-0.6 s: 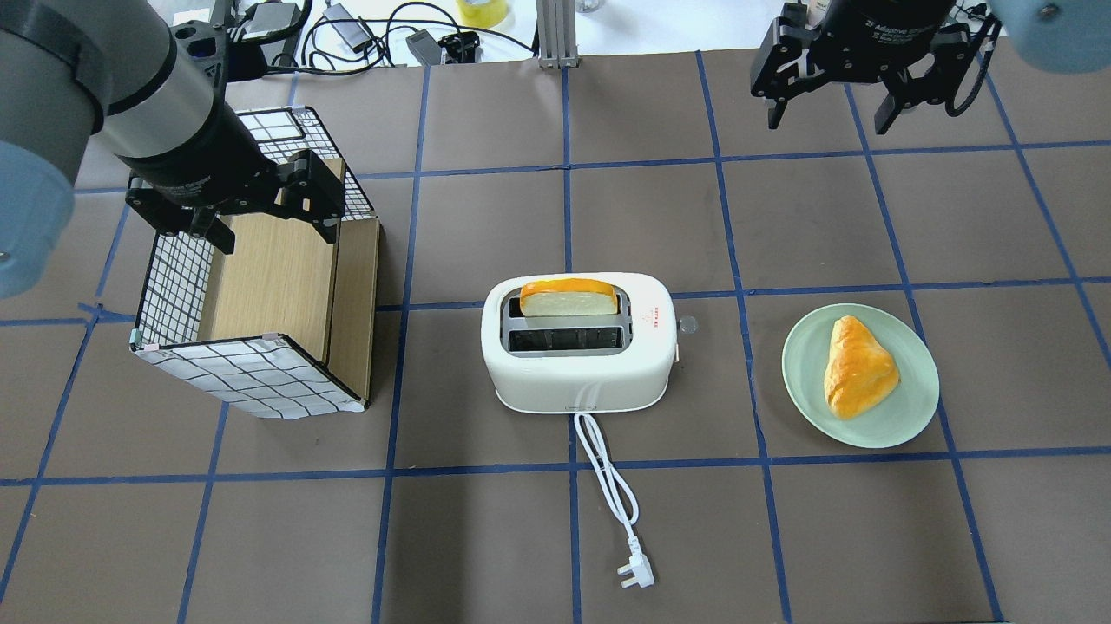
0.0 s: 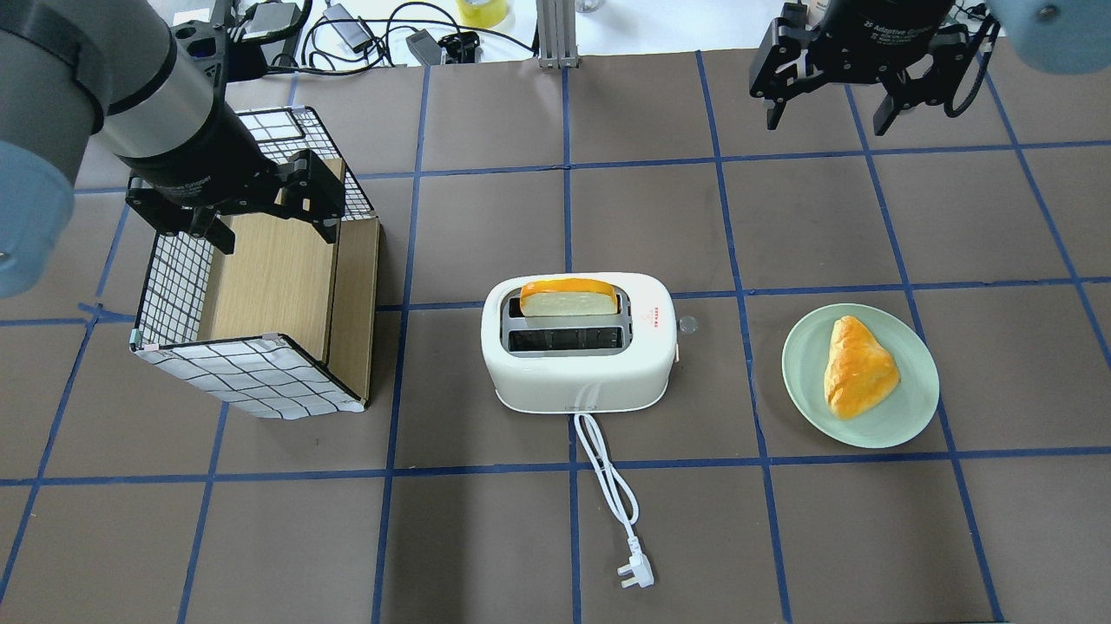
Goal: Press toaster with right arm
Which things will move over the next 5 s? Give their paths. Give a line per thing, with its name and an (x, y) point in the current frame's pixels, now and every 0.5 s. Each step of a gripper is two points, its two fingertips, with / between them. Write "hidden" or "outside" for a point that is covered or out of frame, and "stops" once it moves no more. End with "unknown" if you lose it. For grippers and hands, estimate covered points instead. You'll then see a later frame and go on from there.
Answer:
robot's right gripper: (774, 126)/(873, 130) (772, 127)/(871, 131) (742, 152)/(804, 161) (735, 218)/(736, 219) (718, 277)/(719, 277) (700, 307)/(700, 307) (690, 315)/(690, 315) (688, 322)/(689, 323) stops

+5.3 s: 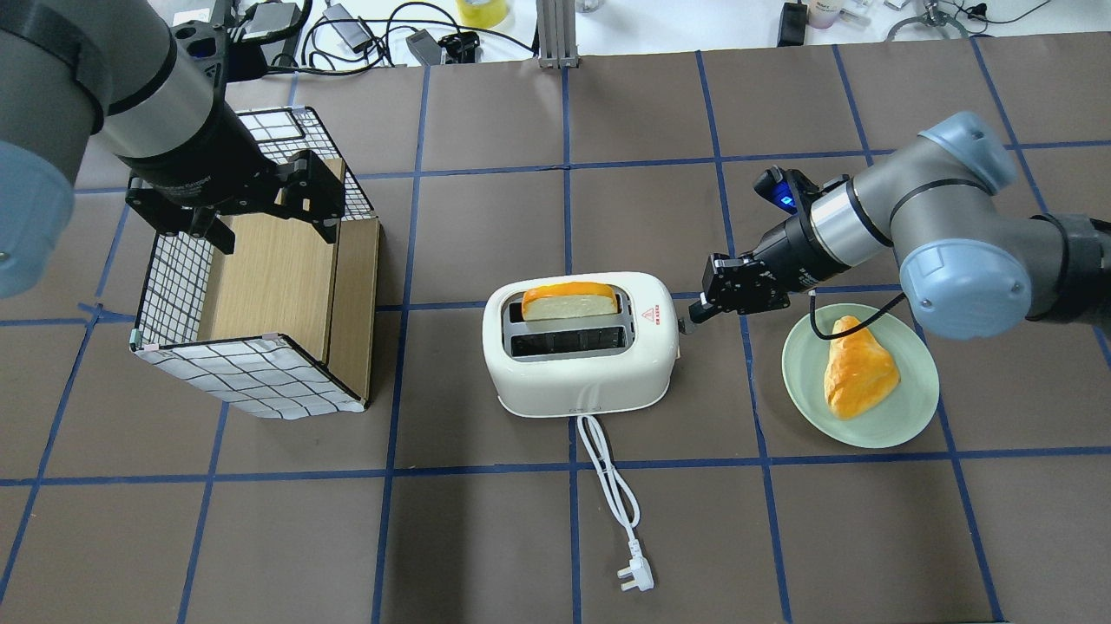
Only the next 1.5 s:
robot's right gripper: (696, 317)/(696, 317) (729, 285)/(729, 285) (806, 229)/(807, 229) (867, 181)/(869, 181)

